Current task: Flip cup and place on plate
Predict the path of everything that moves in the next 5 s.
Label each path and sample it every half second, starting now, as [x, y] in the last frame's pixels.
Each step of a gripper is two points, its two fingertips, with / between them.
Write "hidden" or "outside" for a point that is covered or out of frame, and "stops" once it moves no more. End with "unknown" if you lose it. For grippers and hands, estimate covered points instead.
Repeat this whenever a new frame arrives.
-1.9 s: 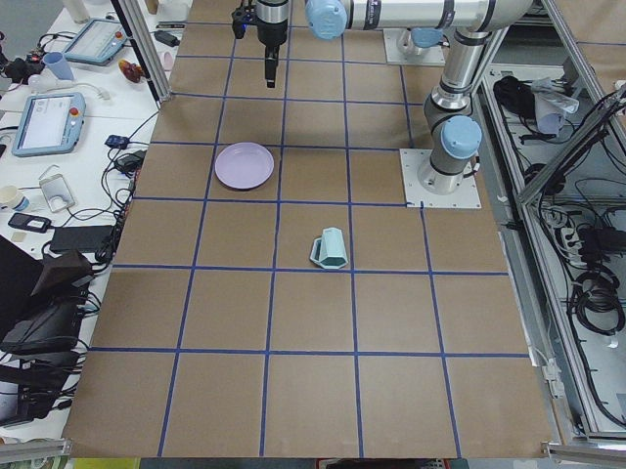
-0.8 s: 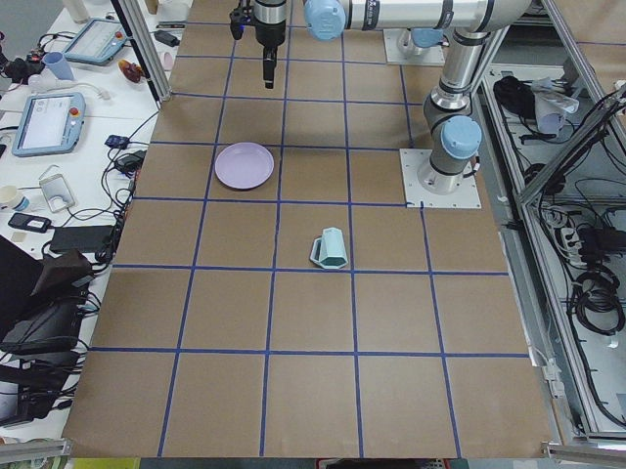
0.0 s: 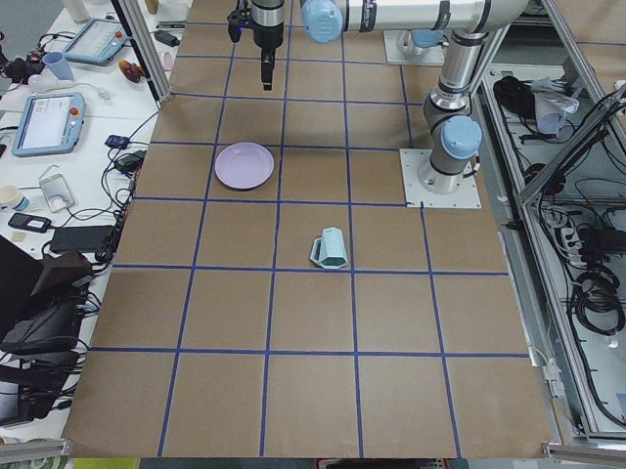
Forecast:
robot's left gripper: [268, 91]/[270, 70] [267, 101]/[270, 79] [268, 110]/[272, 88] [274, 123]/[280, 101] [283, 147]/[289, 121] [301, 180]/[304, 151] [313, 206]/[315, 175] [318, 227]/[320, 194] [326, 253]/[323, 219] [332, 268]/[328, 237] [335, 268]/[333, 239]

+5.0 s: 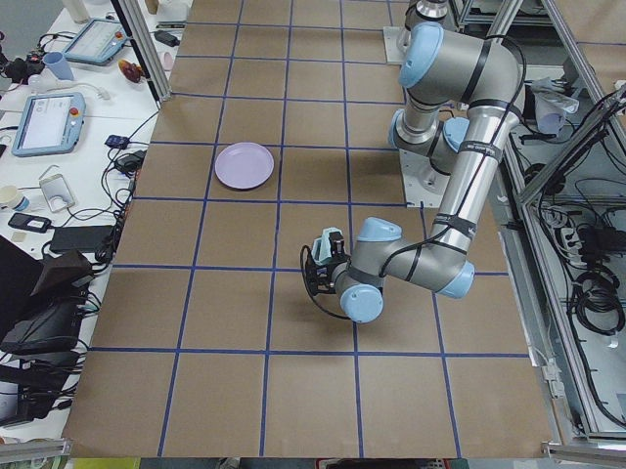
pale green faceted cup: [331, 248] [331, 248] [331, 248] [331, 248] [331, 248] [331, 248] [331, 248] [330, 248] [329, 247] [325, 243] [321, 238]
robot's left gripper: [335, 268]/[333, 239] [337, 269]/[337, 242] [336, 267]/[339, 241] [334, 262]/[338, 239] [330, 260]/[334, 237] [329, 252]/[333, 230] [328, 251]/[332, 230] [325, 243]/[327, 233] [324, 241]/[326, 234] [324, 239]/[325, 234] [322, 233]/[322, 231]

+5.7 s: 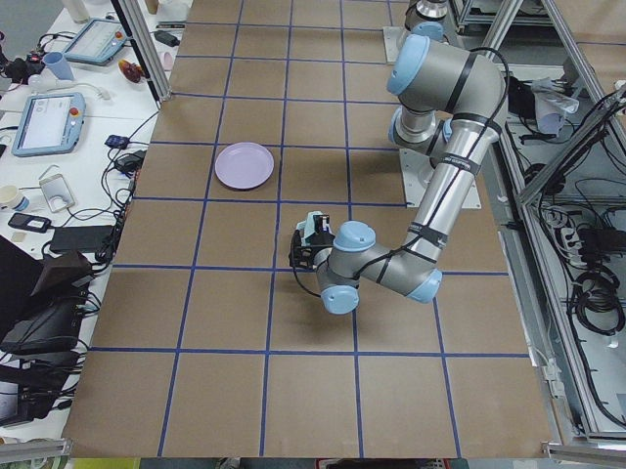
pale green faceted cup: [314, 230] [307, 213] [296, 188] [276, 148] [263, 126] [256, 128] [249, 134] [245, 140] [245, 146] [246, 152] [247, 156]
robot's left gripper: [316, 218]/[317, 216] [309, 202]/[309, 200] [295, 173]/[295, 170] [278, 138]/[278, 135] [268, 119]/[268, 116] [260, 119]/[260, 117] [253, 126]/[254, 124] [251, 142]/[252, 141] [252, 149]/[253, 148] [253, 153]/[253, 152] [254, 155]/[254, 153]

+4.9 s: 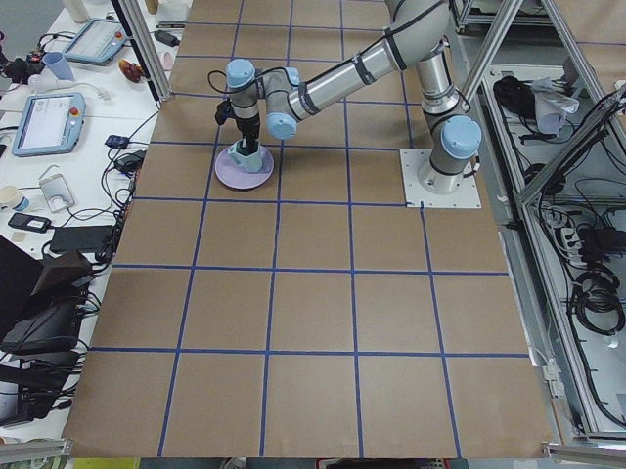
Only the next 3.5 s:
robot's left gripper: [253, 154]/[254, 153] [252, 159]/[257, 148] [249, 152]/[257, 134] [253, 134]/[260, 116] [264, 106]/[269, 88] [273, 83]/[278, 64] [276, 79]/[280, 60] [276, 78]/[280, 59]

